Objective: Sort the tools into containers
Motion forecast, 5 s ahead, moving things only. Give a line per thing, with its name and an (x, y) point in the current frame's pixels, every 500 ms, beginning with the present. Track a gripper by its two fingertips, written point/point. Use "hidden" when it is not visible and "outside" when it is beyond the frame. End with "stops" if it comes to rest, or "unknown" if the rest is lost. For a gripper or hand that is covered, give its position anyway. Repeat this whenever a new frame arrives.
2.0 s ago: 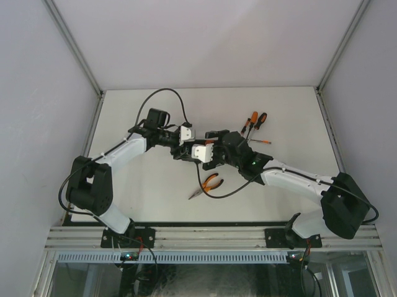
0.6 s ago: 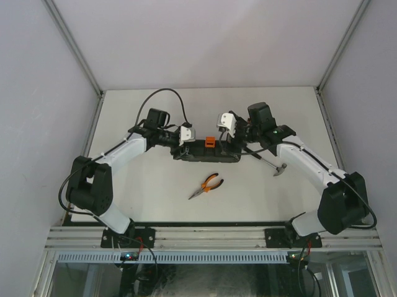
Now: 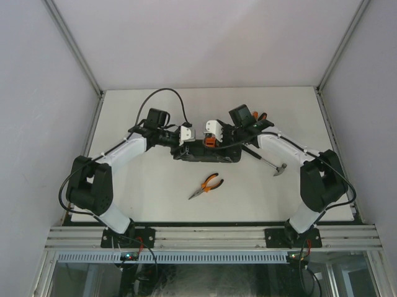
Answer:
black plastic tool case: (207, 151) (210, 149) (214, 147) (205, 141) (196, 135) (192, 139) (190, 142) (190, 144) (192, 146) (194, 146) (196, 146)
robot's left gripper: (195, 142)/(195, 156) (195, 139)/(196, 154) (181, 111)/(190, 129) (147, 101)/(167, 104) (140, 121)/(158, 118) (143, 132)/(160, 127) (144, 142)/(160, 136) (145, 147)/(161, 140) (147, 149)/(163, 142) (147, 155)/(163, 146) (154, 147)/(167, 139)
robot's right gripper: (218, 158)/(219, 140) (220, 156)/(221, 142) (222, 153)/(225, 141) (212, 146)/(220, 139) (199, 133)/(206, 139) (190, 139)/(197, 148) (189, 139)/(197, 147) (189, 144)/(199, 153) (194, 147)/(207, 158) (210, 146)/(226, 155) (214, 139)/(227, 146)

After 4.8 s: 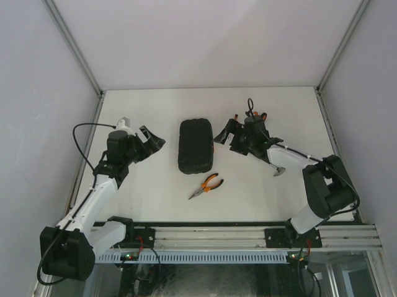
robot's left gripper: (149, 150)/(163, 141) (165, 153)/(177, 148) (171, 152)/(180, 148) (175, 155)/(183, 151) (174, 155)/(182, 152) (177, 158)/(184, 156) (177, 157)/(184, 154) (175, 159)/(184, 155) (174, 157)/(183, 154) (172, 160)/(181, 157) (168, 159)/(178, 155)
robot's right gripper: (216, 139)/(231, 147) (210, 138)/(217, 143) (205, 134)/(211, 138) (203, 137)/(210, 142) (202, 136)/(211, 141) (199, 137)/(206, 141) (198, 134)/(204, 138) (192, 134)/(198, 137) (185, 147)/(191, 150) (203, 137)/(217, 141) (226, 119)/(245, 121)

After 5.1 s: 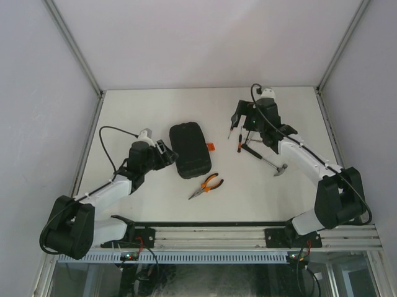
robot's left gripper: (167, 159)/(177, 155) (168, 160)/(178, 156) (171, 159)/(180, 155) (174, 157)/(182, 155) (175, 155)/(182, 153) (174, 154)/(181, 150) (173, 154)/(181, 149) (172, 156)/(182, 149) (174, 162)/(180, 156) (174, 165)/(182, 158) (178, 162)/(184, 155)
robot's right gripper: (233, 118)/(252, 121) (216, 132)/(233, 135) (203, 139)/(215, 144) (200, 145)/(210, 150) (199, 146)/(207, 150) (197, 144)/(205, 148) (194, 142)/(202, 145) (183, 139)/(190, 141) (179, 146)/(187, 147) (197, 141)/(210, 144) (197, 146)/(209, 150)

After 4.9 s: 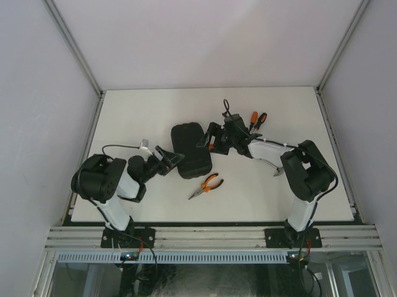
robot's left gripper: (178, 162)/(184, 155) (179, 161)/(183, 155) (179, 161)/(183, 155) (178, 161)/(183, 154) (177, 162)/(181, 154) (175, 160)/(179, 152) (175, 158)/(178, 150) (175, 158)/(178, 151) (176, 159)/(179, 153) (179, 157)/(179, 157) (174, 165)/(174, 164)
robot's right gripper: (197, 146)/(209, 150) (200, 145)/(212, 150) (198, 145)/(210, 150) (196, 143)/(208, 147) (189, 141)/(201, 145) (187, 141)/(198, 144) (186, 137)/(197, 141) (186, 135)/(197, 139) (180, 135)/(191, 138) (171, 156)/(181, 158) (170, 162)/(180, 164)

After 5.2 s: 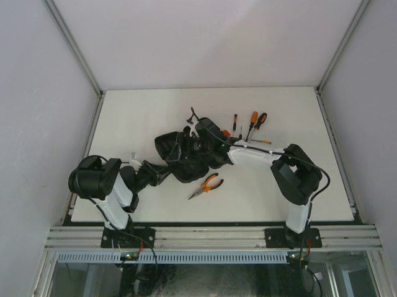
robot's left gripper: (171, 169)/(172, 167) (166, 171)/(167, 167) (155, 166)/(158, 160) (145, 175)/(155, 166) (146, 177)/(156, 169) (146, 177)/(156, 169) (147, 178)/(157, 170) (144, 177)/(157, 166) (139, 177)/(152, 164) (138, 173)/(151, 161) (152, 164)/(169, 159)
robot's right gripper: (168, 160)/(179, 161) (195, 144)/(209, 143) (222, 141)/(235, 142) (227, 136)/(236, 136) (224, 135)/(229, 134) (226, 140)/(229, 139) (227, 140)/(227, 140) (230, 148)/(230, 148) (227, 145)/(232, 145) (232, 140)/(241, 140) (247, 153)/(257, 154)

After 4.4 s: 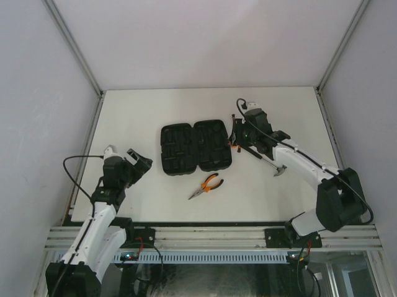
robot's left gripper: (137, 173)/(150, 161) (148, 165)/(165, 158) (175, 175)/(193, 179) (187, 177)/(202, 185) (192, 184)/(206, 193) (195, 189)/(206, 196) (203, 193)/(205, 195) (201, 197)/(202, 198) (205, 190)/(207, 191) (205, 192)/(207, 192) (205, 195)/(207, 195)
robot's right gripper: (230, 139)/(239, 139) (246, 151)/(256, 152) (250, 163)/(260, 165) (250, 165)/(259, 167) (249, 167)/(258, 169) (246, 169)/(256, 171) (246, 169)/(255, 171) (240, 173)/(249, 176) (224, 180)/(231, 187) (216, 185)/(221, 192) (208, 189)/(211, 194)

